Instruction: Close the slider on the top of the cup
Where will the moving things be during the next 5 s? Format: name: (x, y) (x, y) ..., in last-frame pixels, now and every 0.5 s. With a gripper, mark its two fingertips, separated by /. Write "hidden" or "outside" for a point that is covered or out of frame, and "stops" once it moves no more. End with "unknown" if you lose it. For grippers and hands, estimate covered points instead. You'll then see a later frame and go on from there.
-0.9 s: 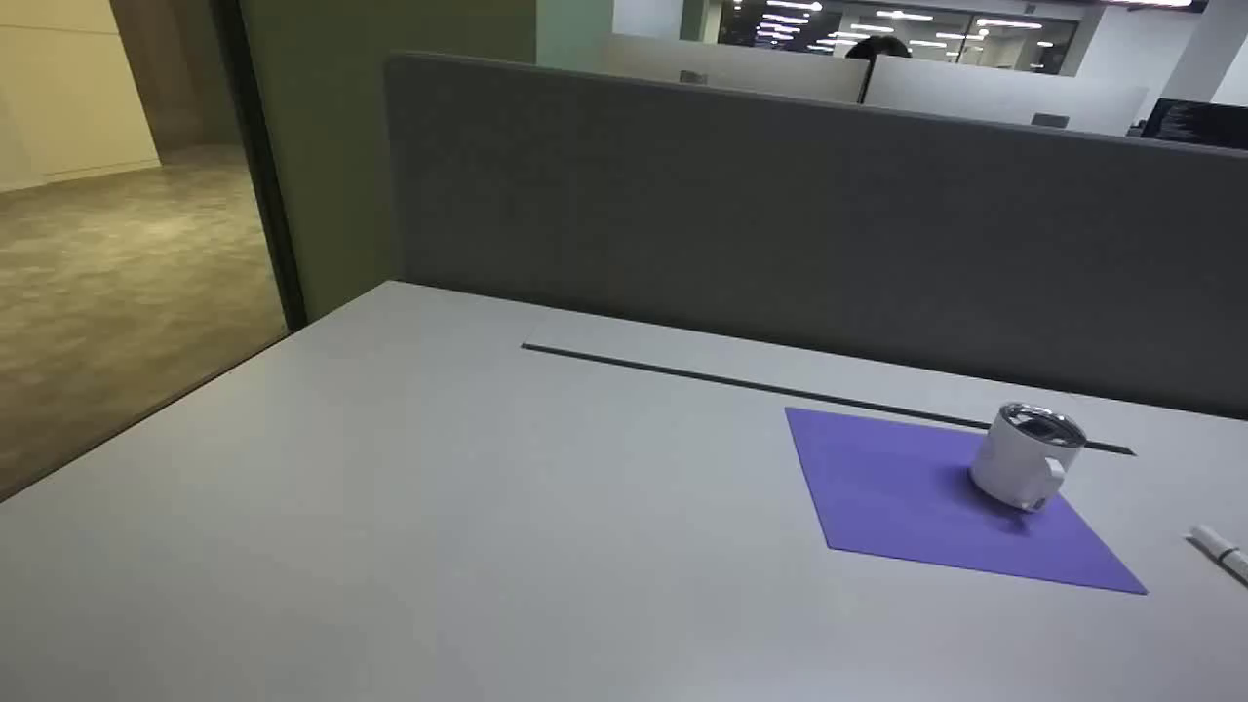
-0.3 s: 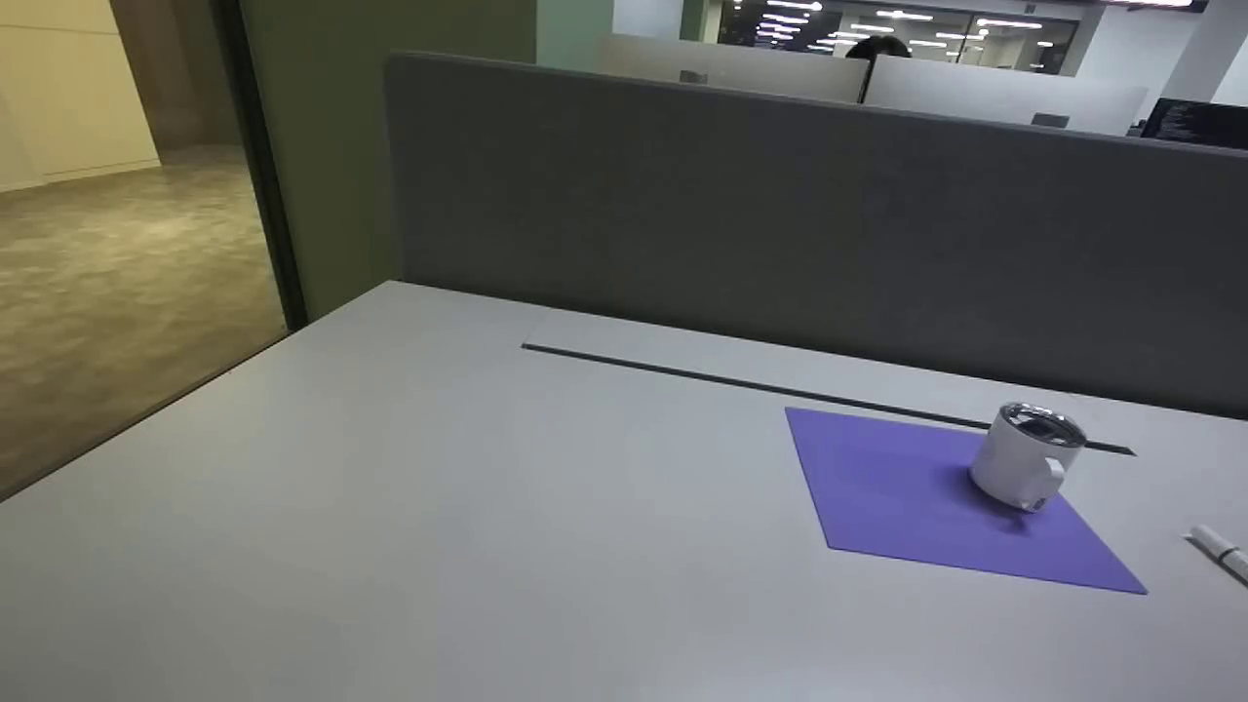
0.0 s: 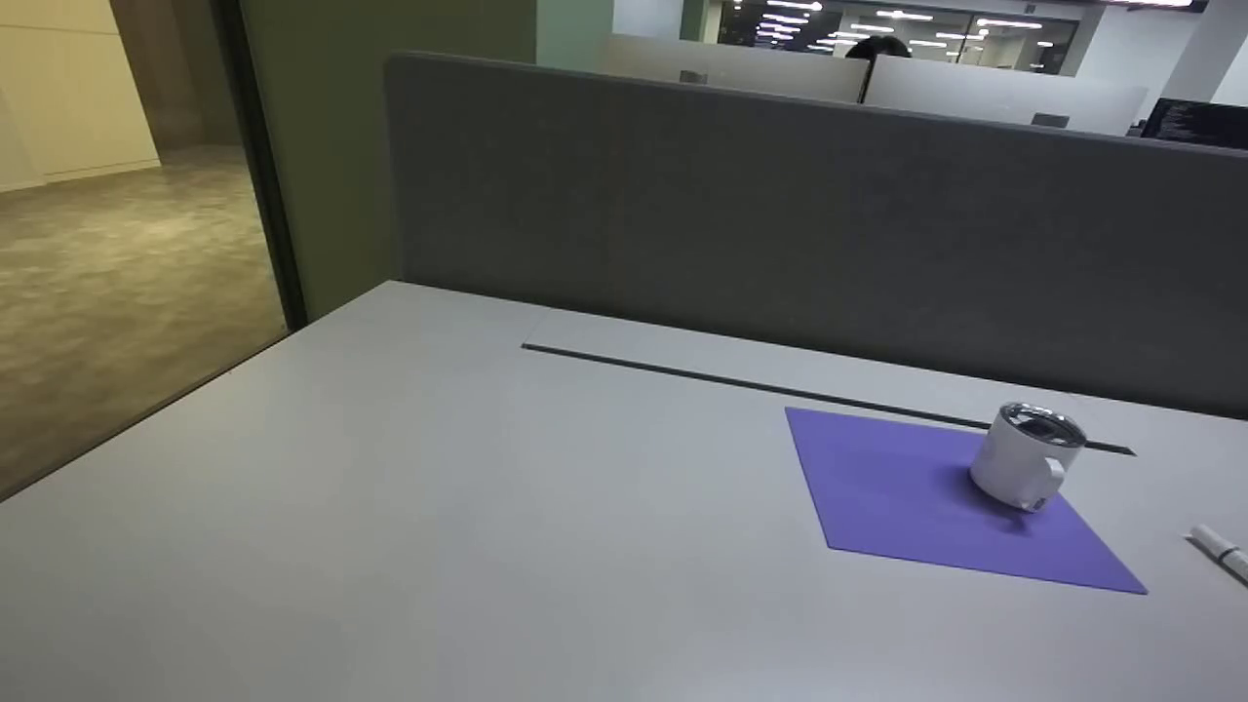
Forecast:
black robot gripper: outside outside outside outside outside outside (1110, 127)/(1219, 125) (1048, 223)/(1148, 220) (1045, 269)/(1142, 265) (1042, 281)/(1131, 278) (1039, 338)/(1088, 337)

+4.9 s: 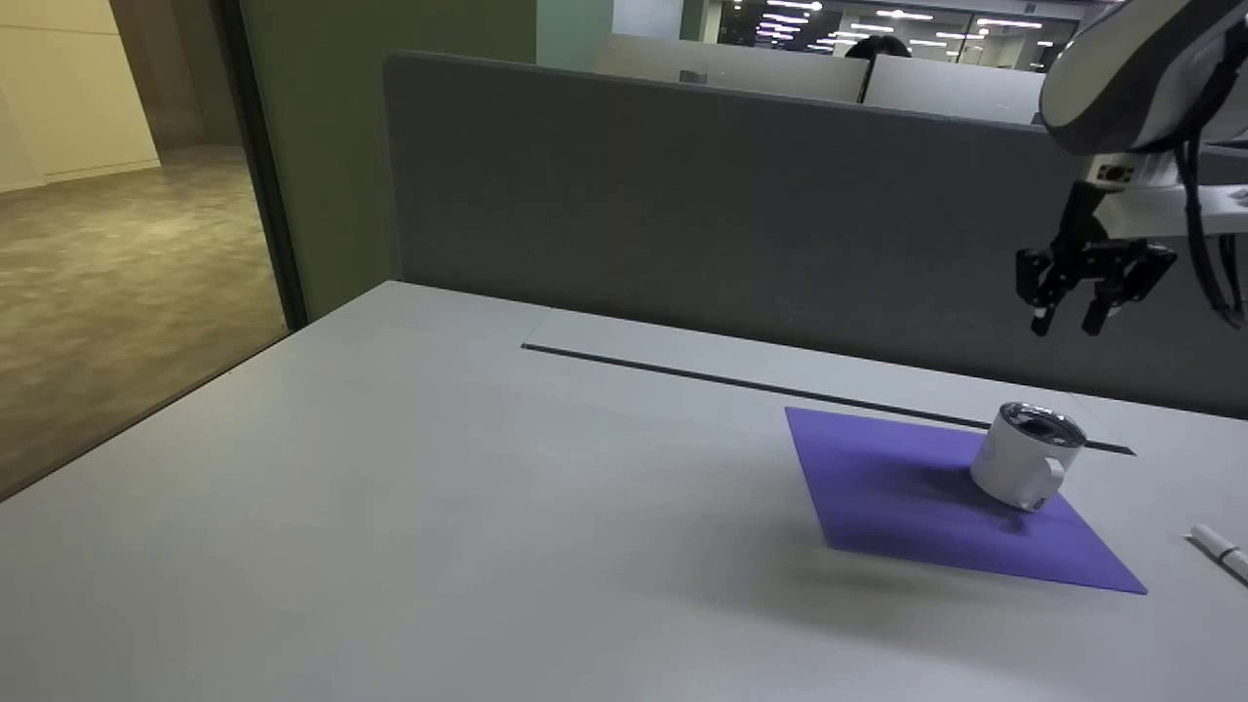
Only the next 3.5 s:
black robot gripper: (1037, 333)/(1090, 331) (1046, 370)/(1078, 370) (1054, 407)/(1066, 408) (1046, 424)/(1056, 426) (1037, 425)/(1046, 427) (1038, 395)/(1056, 397) (1041, 361)/(1068, 363) (1043, 333)/(1078, 335)

